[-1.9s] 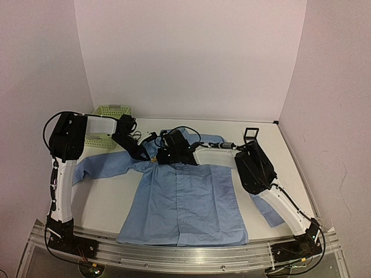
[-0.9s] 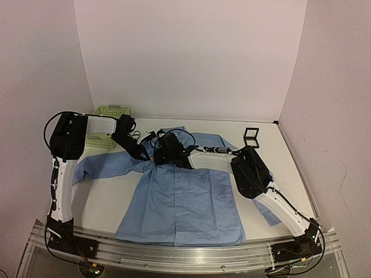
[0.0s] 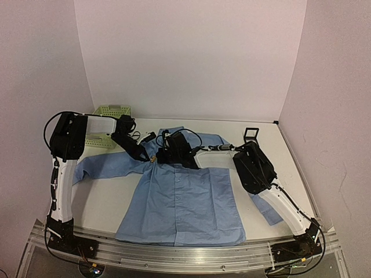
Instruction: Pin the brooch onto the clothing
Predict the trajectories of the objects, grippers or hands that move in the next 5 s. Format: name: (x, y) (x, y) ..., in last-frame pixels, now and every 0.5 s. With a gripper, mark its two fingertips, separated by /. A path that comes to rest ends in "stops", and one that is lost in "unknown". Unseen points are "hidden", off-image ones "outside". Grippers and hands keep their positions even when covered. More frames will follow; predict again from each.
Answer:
orange leaf brooch: (153, 159) (152, 160) (152, 160) (151, 160) (151, 160) (151, 160) (152, 157) (161, 150) (158, 154) stops
robot's left gripper: (148, 161)/(148, 161) (147, 161)/(147, 161) (144, 155)/(146, 157) (137, 163)/(145, 166) (137, 160)/(144, 164) (141, 164)/(142, 164) (142, 157)/(142, 157) (147, 144)/(147, 144) (138, 153)/(138, 153) (131, 146)/(136, 150) (126, 158)/(129, 160)
robot's right gripper: (157, 156)/(158, 156) (155, 158)/(160, 158) (161, 152)/(168, 152) (178, 150)/(187, 150) (185, 162)/(194, 161) (185, 162)/(194, 162) (188, 162)/(197, 162) (188, 158)/(197, 159) (191, 159)/(200, 160) (198, 154)/(207, 154) (215, 150)/(218, 150)

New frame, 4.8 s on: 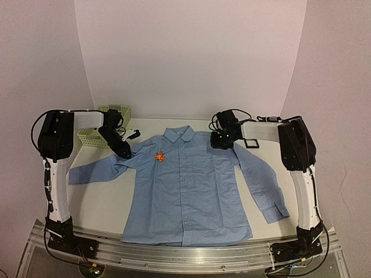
blue button-up shirt: (185, 185) (186, 184) (186, 183) (186, 183) (186, 183) (188, 183) (191, 183) (192, 184) (192, 184) (192, 184) (190, 178)
orange leaf brooch: (160, 156) (162, 153) (162, 152) (162, 152) (162, 152) (165, 153) (168, 154) (169, 155) (169, 155) (169, 155) (171, 148)
robot's left gripper: (127, 156)/(130, 158) (122, 151)/(125, 154) (119, 147)/(123, 152) (122, 137)/(126, 144) (86, 165)/(91, 171) (66, 169)/(71, 175) (65, 164)/(69, 170) (72, 159)/(77, 166) (132, 126)/(136, 133) (148, 141)/(152, 145) (150, 132)/(155, 136)
robot's right gripper: (211, 145)/(216, 146) (221, 149)/(224, 150) (223, 149)/(228, 149) (219, 142)/(224, 143) (218, 172)/(224, 172) (222, 174)/(227, 175) (230, 172)/(236, 173) (221, 169)/(228, 170) (213, 131)/(217, 131) (220, 141)/(220, 141) (223, 138)/(223, 138)

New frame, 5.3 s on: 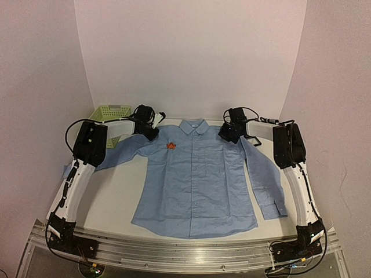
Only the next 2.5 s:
robot's left gripper: (151, 131)/(155, 135) (152, 128)/(157, 133) (137, 115)/(144, 123) (100, 146)/(107, 151) (96, 153)/(111, 159) (88, 161)/(105, 162)
robot's right gripper: (222, 136)/(223, 136) (220, 133)/(221, 134) (230, 113)/(241, 117) (261, 142)/(273, 148) (274, 154)/(289, 159) (278, 153)/(294, 157)

